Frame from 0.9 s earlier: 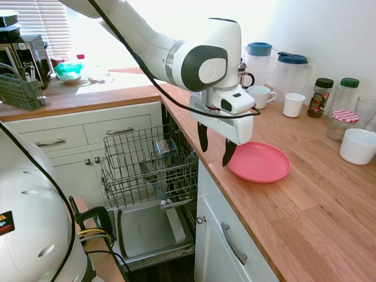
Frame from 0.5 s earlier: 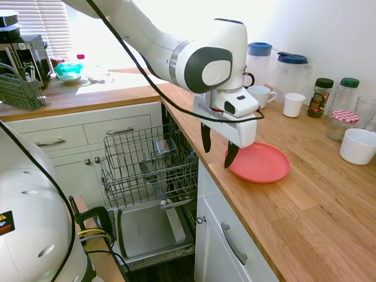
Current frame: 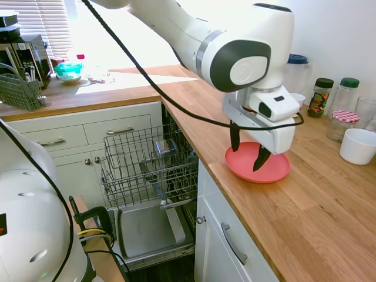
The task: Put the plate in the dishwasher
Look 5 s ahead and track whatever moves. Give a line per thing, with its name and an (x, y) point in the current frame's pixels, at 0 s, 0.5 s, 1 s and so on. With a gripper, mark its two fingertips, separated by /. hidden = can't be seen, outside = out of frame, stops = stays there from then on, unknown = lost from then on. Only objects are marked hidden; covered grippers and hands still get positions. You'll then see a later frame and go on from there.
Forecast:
pink plastic plate: (257, 162) (257, 162) (257, 162) (256, 161) (254, 161) (252, 146) (244, 115) (208, 114) (172, 113) (149, 123) (138, 138)
gripper: (258, 169)/(238, 151) (272, 191)/(255, 168) (273, 190)/(259, 166) (273, 188)/(263, 170) (270, 183)/(268, 179) (270, 174)/(270, 174) (271, 92)/(271, 92) (235, 55)/(235, 55) (186, 75)/(186, 75) (159, 106)/(159, 106) (141, 120)/(141, 120)

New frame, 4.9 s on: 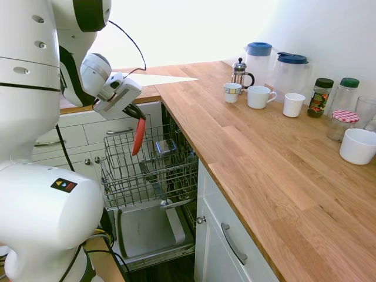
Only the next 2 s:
pink plastic plate: (139, 137) (135, 145) (132, 149) (129, 155) (127, 158)
gripper: (143, 119)/(143, 119) (138, 131)/(138, 131) (135, 136)/(135, 136) (128, 142)/(128, 142) (124, 145)/(122, 146)

